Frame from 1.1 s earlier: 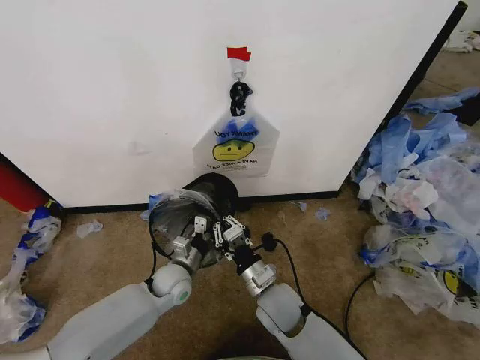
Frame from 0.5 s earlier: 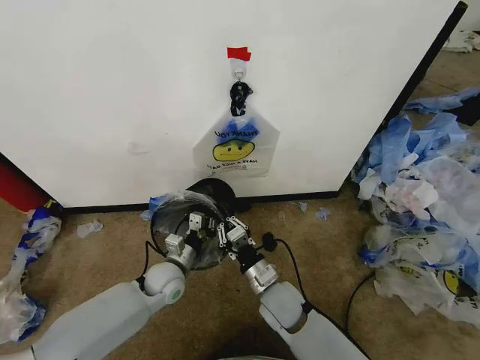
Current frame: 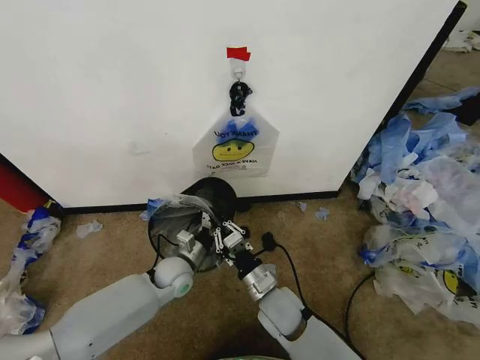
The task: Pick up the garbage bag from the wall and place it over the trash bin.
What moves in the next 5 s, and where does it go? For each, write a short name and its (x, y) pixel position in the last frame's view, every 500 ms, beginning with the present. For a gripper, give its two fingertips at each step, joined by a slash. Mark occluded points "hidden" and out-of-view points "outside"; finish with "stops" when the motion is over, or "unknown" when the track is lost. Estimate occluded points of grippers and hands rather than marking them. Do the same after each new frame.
black round trash bin: (191, 224) (193, 223) (199, 221) (211, 224) (222, 231) (224, 235) (224, 244) (223, 247) (223, 251) stops
translucent garbage bag with blue handles: (185, 231) (188, 227) (196, 224) (209, 226) (220, 232) (222, 236) (222, 245) (221, 249) (221, 253) stops
robot's left gripper: (233, 206)/(233, 206) (220, 209)/(220, 209) (219, 207)/(219, 207) (206, 192)/(206, 192) (175, 179)/(175, 179) (152, 196)/(152, 196) (158, 209)/(158, 209) (159, 214)/(159, 214) stops
robot's right gripper: (209, 212)/(209, 212) (217, 205)/(217, 206) (223, 205)/(223, 205) (241, 207)/(241, 207) (250, 210)/(249, 210) (258, 214)/(258, 214) (260, 231)/(260, 230) (255, 235)/(255, 235) (255, 239)/(255, 239) (261, 241)/(250, 238) (273, 238)/(248, 234)

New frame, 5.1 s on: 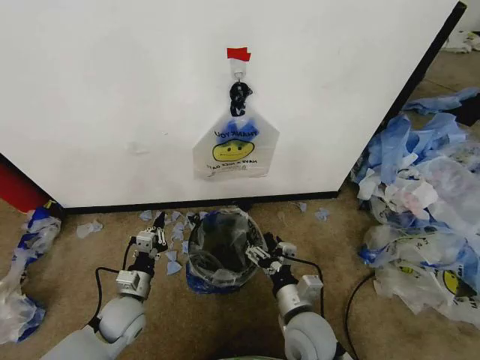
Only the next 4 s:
robot's left gripper: (163, 213)/(163, 213) (170, 200)/(170, 200) (154, 201)/(156, 201) (127, 205)/(145, 205) (105, 204)/(135, 204) (92, 198)/(122, 198) (97, 199)/(128, 198) stops
robot's right gripper: (277, 235)/(250, 233) (303, 211)/(271, 218) (337, 198)/(302, 203) (365, 194)/(328, 196) (380, 195)/(342, 193) (376, 196)/(339, 194) stops

